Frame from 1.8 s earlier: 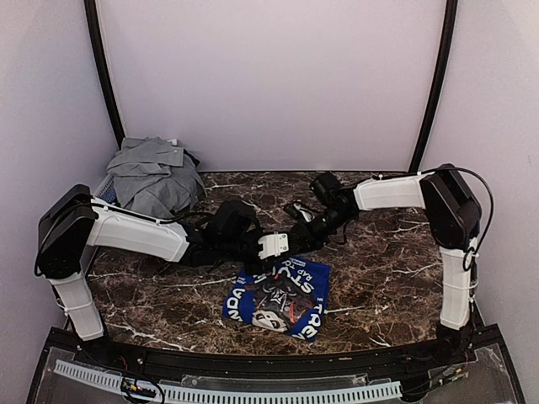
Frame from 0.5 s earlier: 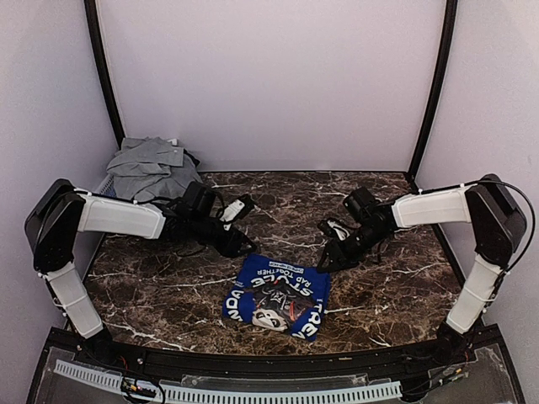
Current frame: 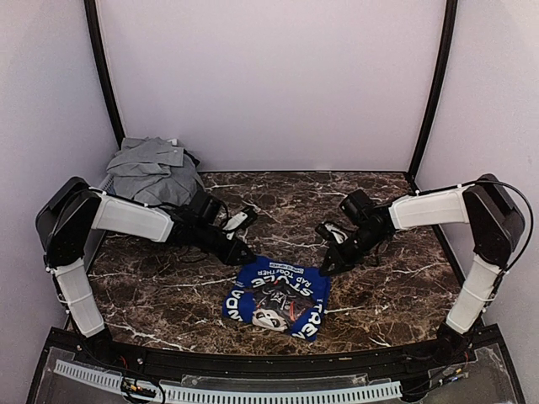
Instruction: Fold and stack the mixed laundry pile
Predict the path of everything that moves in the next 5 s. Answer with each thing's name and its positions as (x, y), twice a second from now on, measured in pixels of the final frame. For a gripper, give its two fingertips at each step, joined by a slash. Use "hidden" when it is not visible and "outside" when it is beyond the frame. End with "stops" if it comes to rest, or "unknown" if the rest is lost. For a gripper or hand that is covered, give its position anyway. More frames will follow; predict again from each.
blue printed T-shirt: (278, 295) (279, 290) (281, 283) (283, 275) (283, 274) (283, 275) (283, 276) (282, 275) (279, 273) stops
robot's left gripper: (251, 257)/(255, 259) (247, 253)/(247, 253) (245, 250)/(247, 250) (223, 206)/(247, 214) (259, 268)/(278, 268) (275, 286)/(294, 276) (267, 297)/(281, 283) (253, 280)/(271, 269) (267, 281)/(286, 272) (242, 260)/(264, 258) (286, 275)/(297, 297)
robot's right gripper: (320, 275)/(323, 274) (323, 265)/(324, 265) (315, 250)/(316, 250) (307, 211)/(327, 210) (290, 268)/(306, 279) (277, 270)/(291, 290) (286, 278)/(295, 298) (295, 256)/(307, 274) (288, 261)/(302, 279) (310, 246)/(322, 263) (329, 257)/(343, 272)

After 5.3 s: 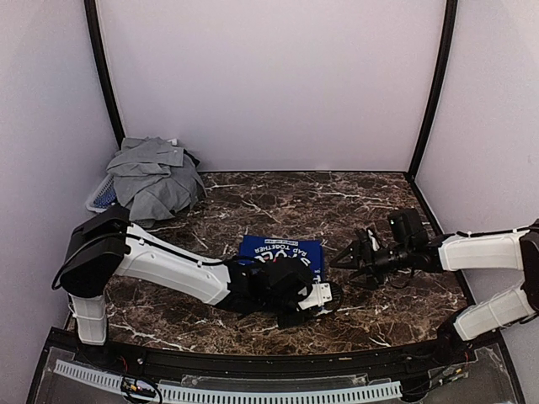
blue printed T-shirt: (278, 272) (278, 272) (278, 272) (281, 271) (283, 271) (289, 270) (321, 261) (369, 245) (409, 237) (361, 244) (328, 247)
robot's left gripper: (309, 296)/(312, 313) (319, 302)/(320, 313) (323, 301)/(323, 302) (331, 284)/(331, 285) (332, 285)/(332, 286) (326, 274)/(332, 292) (299, 257)/(314, 279) (282, 249)/(299, 268) (273, 249)/(290, 267) (251, 232)/(270, 248) (223, 223)/(245, 236)
robot's right gripper: (331, 264)/(345, 281) (333, 270)/(346, 288) (332, 274)/(345, 294) (322, 265)/(333, 286) (310, 264)/(316, 276) (317, 267)/(318, 268) (344, 264)/(345, 265) (387, 223)/(388, 223) (415, 208)/(417, 207) (326, 241)/(327, 240) (270, 246)/(296, 236)

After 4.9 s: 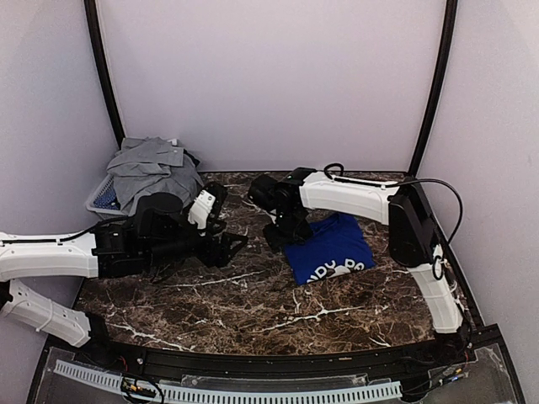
blue printed T-shirt: (328, 247) (328, 247) (309, 240) (291, 233) (274, 227) (268, 225) (265, 220) (269, 205) (274, 190) stops
robot's left gripper: (225, 225)/(246, 239) (263, 223)/(281, 231) (279, 249)/(297, 254) (247, 226)/(267, 231) (216, 226)/(237, 228) (239, 221)/(264, 221) (250, 245)/(275, 242) (254, 224)/(276, 223) (258, 205)/(279, 204) (248, 160)/(278, 162) (152, 139)/(184, 133)
robot's right gripper: (276, 250)/(299, 240) (324, 197)/(346, 201) (310, 250)/(335, 244) (306, 265)/(331, 252) (250, 235)/(272, 227) (275, 174)/(301, 174) (315, 197)/(341, 197) (317, 195)/(344, 196) (318, 196)/(344, 197) (319, 189)/(346, 191) (324, 198)/(351, 198)

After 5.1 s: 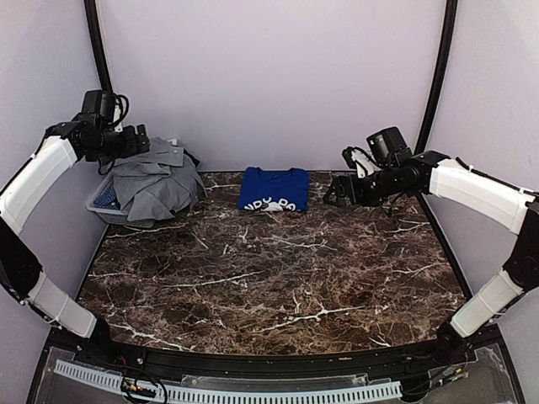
grey button-up shirt: (155, 178) (155, 178) (161, 178) (173, 147) (250, 156) (276, 299) (276, 299) (276, 299) (285, 294) (300, 286) (301, 286)
robot's left gripper: (119, 153)/(150, 143) (96, 181)/(121, 165) (138, 162)/(141, 160) (161, 84)/(162, 84) (242, 80)/(243, 80) (195, 203)/(219, 199) (209, 273)/(233, 277) (194, 289)/(220, 290) (226, 276)/(227, 276) (263, 237)/(269, 238) (225, 235)/(247, 235)
robot's right gripper: (324, 200)/(351, 200) (323, 202)/(350, 202) (322, 204)/(348, 204) (323, 201)/(349, 201) (338, 190)/(365, 192) (351, 216)/(377, 216) (317, 256)/(339, 252) (291, 279)/(312, 270) (314, 273)/(314, 272) (316, 253)/(338, 247) (305, 271)/(329, 261)

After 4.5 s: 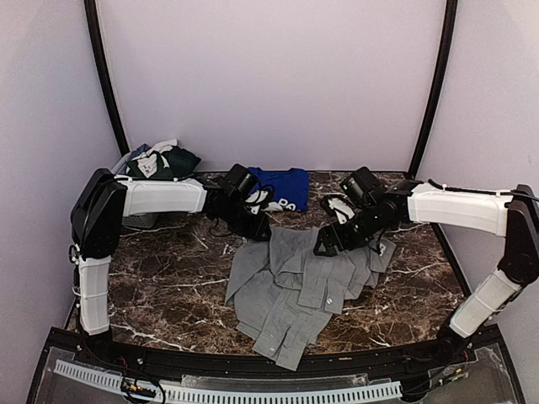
grey button-up shirt: (301, 285) (301, 286) (299, 288) (302, 274) (308, 282) (307, 287) (303, 288) (304, 286) (304, 282) (299, 269) (304, 253)
robot's left gripper: (262, 236)/(271, 238) (224, 235)/(246, 236) (212, 260)/(234, 259) (225, 278)/(244, 278) (227, 263)/(227, 263) (217, 269)/(238, 270) (221, 278)/(242, 279) (226, 280)/(246, 280) (235, 281)/(236, 281) (218, 239)/(218, 239) (204, 211)/(204, 211)
robot's right gripper: (315, 253)/(337, 247) (305, 272)/(328, 262) (314, 266)/(316, 266) (318, 242)/(321, 241) (328, 252)/(342, 248) (322, 286)/(344, 276) (331, 301)/(356, 297) (333, 284)/(343, 284) (339, 257)/(340, 257) (355, 212)/(356, 212) (384, 158)/(385, 158)

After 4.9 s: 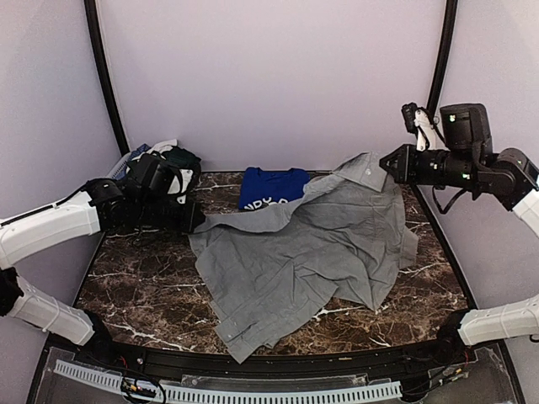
grey button-up shirt: (304, 252) (301, 255) (301, 259) (303, 272) (303, 274) (303, 274) (303, 274) (303, 273) (303, 272) (303, 271) (302, 254)
robot's left gripper: (203, 219)/(204, 219) (199, 203)/(200, 203) (209, 206)/(210, 207) (210, 221)/(228, 228) (210, 235)/(228, 243) (213, 250)/(235, 246) (212, 258)/(232, 246) (218, 247)/(233, 237) (221, 231)/(229, 226) (220, 220)/(224, 217) (205, 188)/(206, 188)
robot's right gripper: (381, 162)/(381, 162) (398, 165)/(399, 166) (398, 177)/(399, 177) (380, 202)/(381, 202) (377, 203)/(378, 203) (376, 203)/(377, 203) (376, 202)/(377, 202) (376, 202)/(377, 202) (378, 201)/(378, 202) (378, 201)/(379, 202) (392, 170)/(393, 170)

